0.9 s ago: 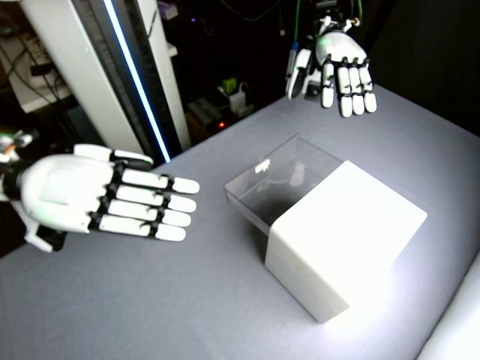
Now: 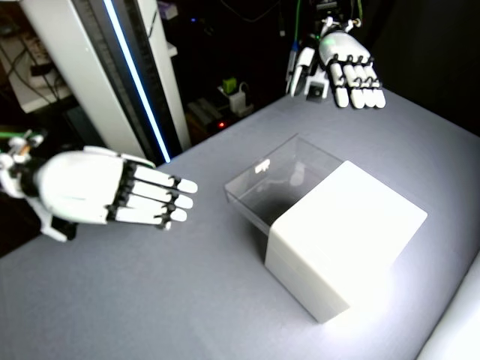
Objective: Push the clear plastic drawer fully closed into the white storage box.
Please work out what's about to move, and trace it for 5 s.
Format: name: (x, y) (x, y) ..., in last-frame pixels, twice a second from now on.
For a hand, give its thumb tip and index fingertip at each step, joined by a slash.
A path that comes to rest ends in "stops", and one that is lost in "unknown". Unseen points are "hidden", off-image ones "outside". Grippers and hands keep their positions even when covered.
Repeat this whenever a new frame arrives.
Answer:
clear plastic drawer: (298, 203) (298, 203) (298, 203) (298, 203) (308, 209) (318, 214) (327, 224) (334, 230) (341, 235) stops
left robot hand: (155, 166)/(197, 187) (178, 162)/(219, 174) (202, 158)/(240, 160) (225, 154)/(262, 147) (230, 154)/(269, 145) (234, 155)/(277, 142) (243, 166)/(285, 160) (248, 179)/(294, 178) (246, 180)/(294, 179) (222, 178)/(269, 178) (199, 176)/(243, 177)
right robot hand: (292, 96)/(343, 106) (300, 95)/(349, 102) (308, 93)/(355, 97) (316, 92)/(361, 93) (318, 90)/(363, 91) (320, 89)/(366, 88) (322, 88)/(369, 86) (324, 88)/(371, 85) stops

